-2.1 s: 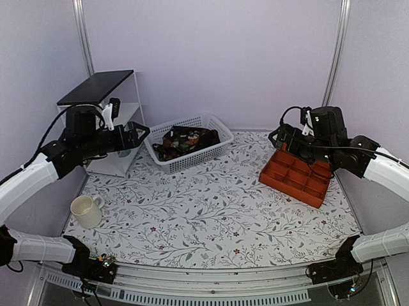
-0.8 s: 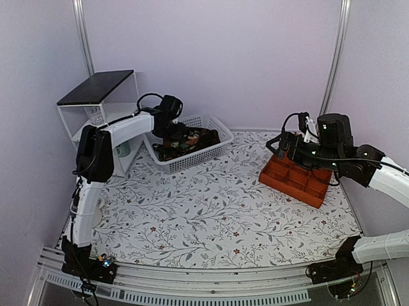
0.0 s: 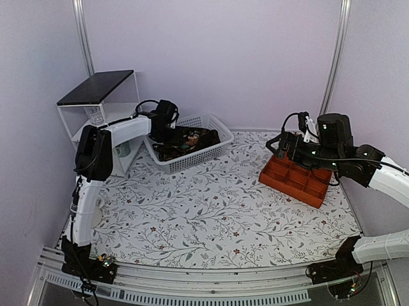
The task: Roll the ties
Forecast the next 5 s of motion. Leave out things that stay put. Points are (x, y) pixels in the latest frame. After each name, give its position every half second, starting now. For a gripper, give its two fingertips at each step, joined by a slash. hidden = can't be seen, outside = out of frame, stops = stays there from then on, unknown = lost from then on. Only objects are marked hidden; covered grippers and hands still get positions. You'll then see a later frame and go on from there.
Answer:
brown and green patterned tie: (182, 142) (182, 142) (182, 142) (181, 141) (178, 137) (177, 135) (175, 133) (182, 134) (200, 137) (224, 138) (240, 142)
robot's left gripper: (168, 139)/(182, 141) (181, 139)/(193, 141) (186, 145)/(188, 146) (189, 127)/(189, 127) (187, 108)/(187, 108) (183, 100)/(183, 100) (176, 90)/(176, 90) (175, 91)/(175, 91) (153, 91)/(155, 87) (163, 141)/(169, 147) (186, 168)/(188, 185)
robot's right gripper: (267, 144)/(287, 153) (267, 144)/(287, 153) (268, 144)/(287, 153) (270, 144)/(289, 154) (264, 140)/(280, 147) (220, 134)/(235, 130) (185, 123)/(200, 113) (187, 109)/(188, 108) (229, 59)/(229, 59) (255, 99)/(255, 99) (283, 96)/(283, 96)

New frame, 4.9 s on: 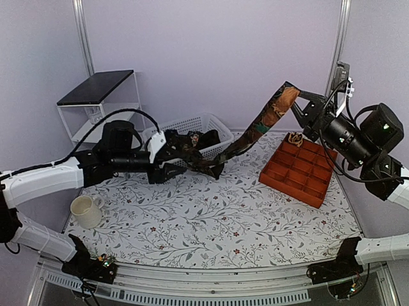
brown and green patterned tie: (236, 142) (249, 145) (249, 151) (245, 164) (248, 168) (246, 165) (233, 168) (222, 197) (213, 204) (211, 207) (226, 230)
robot's left gripper: (181, 156)/(186, 170) (193, 172)/(193, 190) (198, 160)/(199, 177) (197, 159)/(198, 177) (202, 158)/(202, 174) (203, 156)/(203, 156) (184, 141)/(184, 141) (161, 179)/(162, 179) (141, 183)/(141, 183) (155, 190)/(155, 190) (177, 219)/(179, 229)
robot's right gripper: (283, 90)/(283, 90) (309, 95)/(309, 95) (304, 100)/(304, 100) (320, 123)/(320, 123) (321, 128)/(321, 128) (317, 126)/(318, 126) (313, 141)/(313, 141) (309, 181)/(310, 182) (307, 184)/(307, 184) (298, 187)/(299, 187) (320, 195)/(325, 201)

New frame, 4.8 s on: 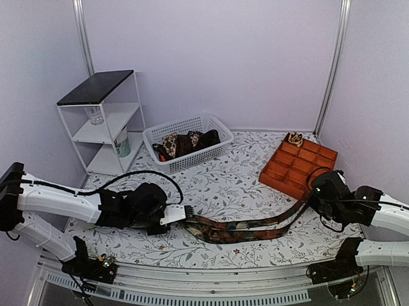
brown and green patterned tie: (230, 229) (219, 231) (217, 231) (217, 231) (217, 231) (217, 231) (217, 231) (217, 230) (214, 228) (210, 227) (207, 227)
robot's left gripper: (173, 217)/(173, 219) (178, 217)/(182, 228) (174, 201)/(180, 206) (163, 203)/(170, 204) (161, 209)/(167, 209) (157, 238)/(164, 239) (157, 240)/(164, 240) (159, 230)/(159, 230) (133, 224)/(133, 224) (122, 214)/(122, 214) (117, 215)/(117, 215)
robot's right gripper: (312, 196)/(313, 196) (326, 193)/(332, 202) (302, 194)/(305, 196) (272, 225)/(273, 226) (285, 220)/(286, 220) (263, 204)/(266, 205) (260, 204)/(263, 206) (260, 204)/(263, 205) (259, 203)/(262, 204) (258, 203)/(261, 204) (264, 212)/(270, 214)

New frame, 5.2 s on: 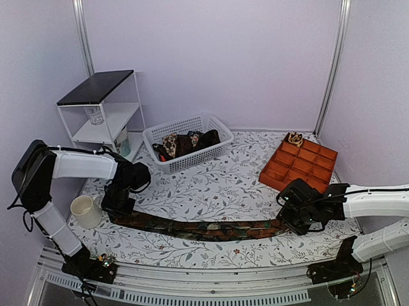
brown and green patterned tie: (205, 227) (203, 227) (182, 223) (175, 216) (188, 216) (199, 217) (199, 217) (199, 217) (199, 217) (199, 215) (211, 215)
robot's left gripper: (115, 218)/(115, 218) (123, 204)/(131, 206) (141, 210)/(149, 212) (143, 217)/(150, 219) (168, 228)/(175, 229) (186, 219)/(193, 218) (158, 178)/(166, 178) (133, 165)/(154, 172) (127, 162)/(148, 169) (126, 163)/(148, 170) (127, 167)/(148, 172)
robot's right gripper: (277, 216)/(289, 225) (280, 220)/(289, 229) (261, 202)/(264, 204) (246, 169)/(247, 170) (242, 142)/(243, 142) (236, 150)/(247, 155) (216, 180)/(229, 190) (197, 215)/(210, 225) (200, 224)/(211, 233) (201, 224)/(204, 227) (216, 225)/(216, 226)

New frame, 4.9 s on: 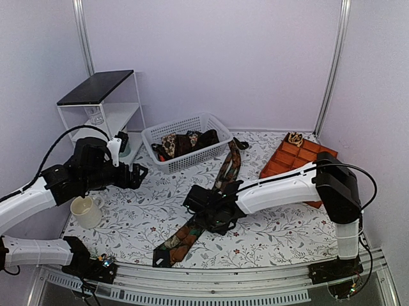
brown and green patterned tie: (202, 214) (239, 220) (258, 219) (258, 219) (258, 219) (255, 221) (252, 223) (248, 226) stops
robot's left gripper: (125, 166)/(147, 171) (140, 170)/(155, 175) (142, 170)/(156, 175) (131, 169)/(146, 173) (125, 172)/(141, 174) (132, 172)/(148, 175) (130, 175)/(143, 174) (133, 184)/(143, 184) (141, 179)/(150, 180) (141, 176)/(150, 176) (126, 181)/(132, 178)
robot's right gripper: (207, 224)/(207, 224) (257, 230)/(257, 230) (260, 199)/(271, 202) (236, 161)/(257, 162) (229, 157)/(248, 154) (234, 170)/(238, 169) (204, 200)/(207, 198) (169, 208)/(172, 203) (194, 188)/(205, 186) (186, 178)/(193, 177) (170, 194)/(175, 193)

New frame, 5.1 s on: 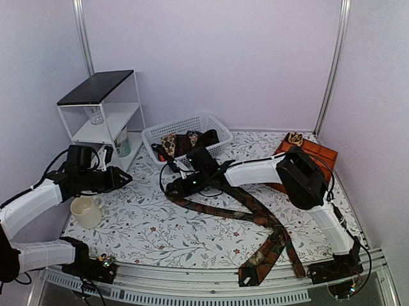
brown and green patterned tie: (247, 227) (232, 233) (224, 230) (224, 230) (224, 230) (224, 230) (224, 230) (226, 227) (230, 214) (228, 209) (224, 210)
robot's left gripper: (126, 181)/(132, 179) (123, 186)/(128, 183) (130, 195)/(136, 192) (145, 209)/(148, 207) (146, 204)/(147, 204) (144, 206)/(145, 206) (152, 204)/(153, 203) (153, 207)/(153, 207) (148, 202)/(148, 202) (146, 203)/(146, 203) (141, 207)/(141, 207)
robot's right gripper: (166, 196)/(167, 195) (144, 224)/(144, 224) (167, 200)/(178, 197) (208, 222)/(214, 222) (222, 246)/(223, 246) (237, 252)/(237, 252) (238, 252)/(238, 252) (256, 245)/(257, 245) (289, 229)/(290, 228) (291, 221)/(295, 221) (274, 206)/(280, 207)

